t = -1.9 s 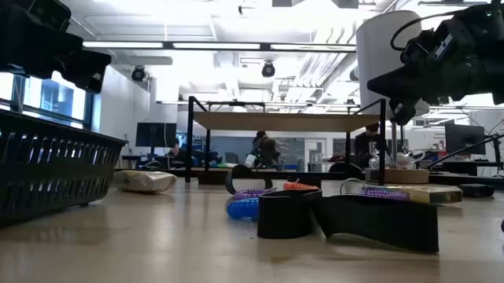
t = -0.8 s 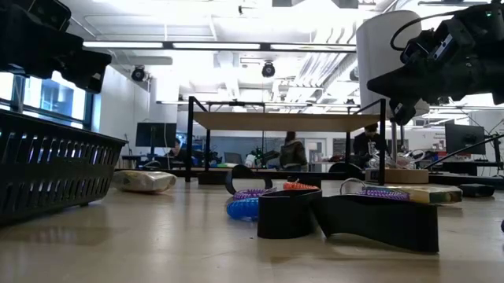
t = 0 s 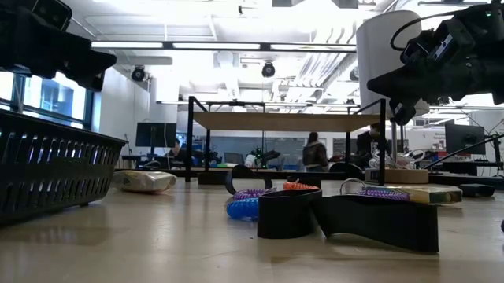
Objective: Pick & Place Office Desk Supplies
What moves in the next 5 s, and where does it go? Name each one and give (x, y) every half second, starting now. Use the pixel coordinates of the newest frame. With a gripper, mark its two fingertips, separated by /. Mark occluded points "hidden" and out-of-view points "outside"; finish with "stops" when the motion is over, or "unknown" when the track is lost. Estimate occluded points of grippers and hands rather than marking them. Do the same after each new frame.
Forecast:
robot's left gripper: (113, 60)/(89, 46) (101, 6)/outside outside outside outside outside outside outside outside outside outside
robot's right gripper: (365, 83)/(365, 83) (362, 72)/(362, 72) outside outside outside outside outside outside (441, 17)/(442, 26) (455, 112)/(465, 113) (458, 165)/(472, 163)

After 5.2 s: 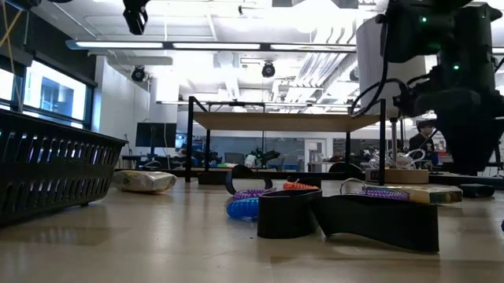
small black case: (476, 190) (476, 190) (476, 190) (476, 190) (465, 181) hidden hidden hidden hidden hidden hidden
robot's left gripper: outside outside outside outside outside outside (199, 18)/outside (211, 15)/outside outside stops
robot's right gripper: (463, 173)/(478, 170) (466, 195)/(482, 192) (469, 200)/(478, 197) (467, 198)/(468, 197) (469, 138)/(469, 138) outside outside outside outside outside outside

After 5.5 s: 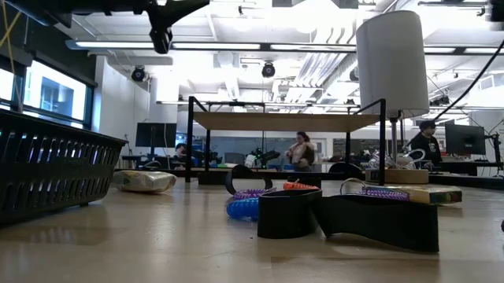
robot's right gripper: outside (381, 33)/(388, 49) (356, 58)/(365, 71) (354, 77)/(368, 87) (353, 79)/(371, 90) (345, 72)/(378, 94) (352, 135)/(401, 149) (365, 175)/(407, 176) (364, 203)/(407, 201) (370, 204)/(403, 202) (376, 194)/(394, 193)

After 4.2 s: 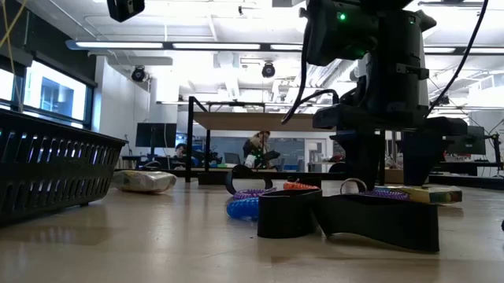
flat yellow box: (416, 195) (417, 191) (409, 169) (378, 97) hidden hidden hidden hidden hidden hidden hidden
robot's right gripper: (365, 203)/(406, 201) (373, 203)/(400, 201) (378, 192)/(396, 192) (318, 66)/(333, 83) outside outside outside outside outside outside outside

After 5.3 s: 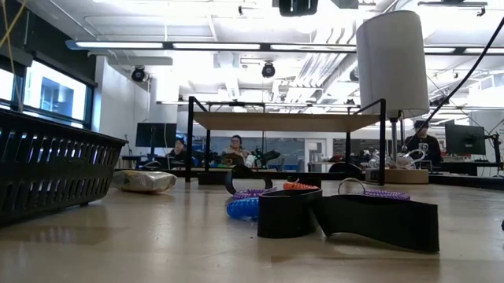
robot's left gripper: outside outside outside outside outside outside outside outside outside (61, 54)/(70, 32) (147, 79)/(150, 63)
robot's right gripper: outside outside outside/(228, 11) outside/(241, 24) outside/(242, 25) outside/(242, 22) outside/(245, 25) outside/(245, 26) outside/(247, 27) outside/(250, 23) outside/(261, 34)

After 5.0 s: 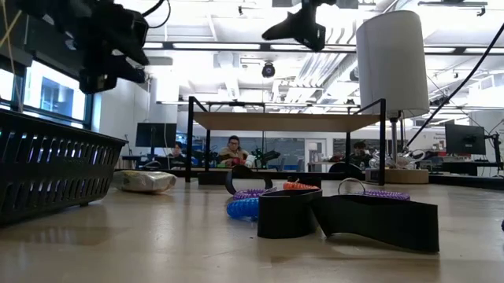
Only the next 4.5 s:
purple coil keychain: hidden hidden hidden hidden hidden hidden hidden (69, 127) (61, 98) (39, 57)
robot's left gripper: (147, 79)/(150, 63) (105, 98)/(100, 89) (96, 116)/(85, 114) (91, 160)/(79, 161) (91, 178)/(78, 180) (77, 201)/(63, 205) (72, 205)/(71, 205) (70, 166)/(69, 166) (49, 88)/(49, 88) (23, 68)/(23, 67)
robot's right gripper: outside/(261, 34) outside/(283, 21) outside/(282, 24) outside/(282, 24) outside/(283, 25) outside/(283, 25) outside/(283, 25) outside/(285, 24) outside/(281, 24) outside/(282, 19)

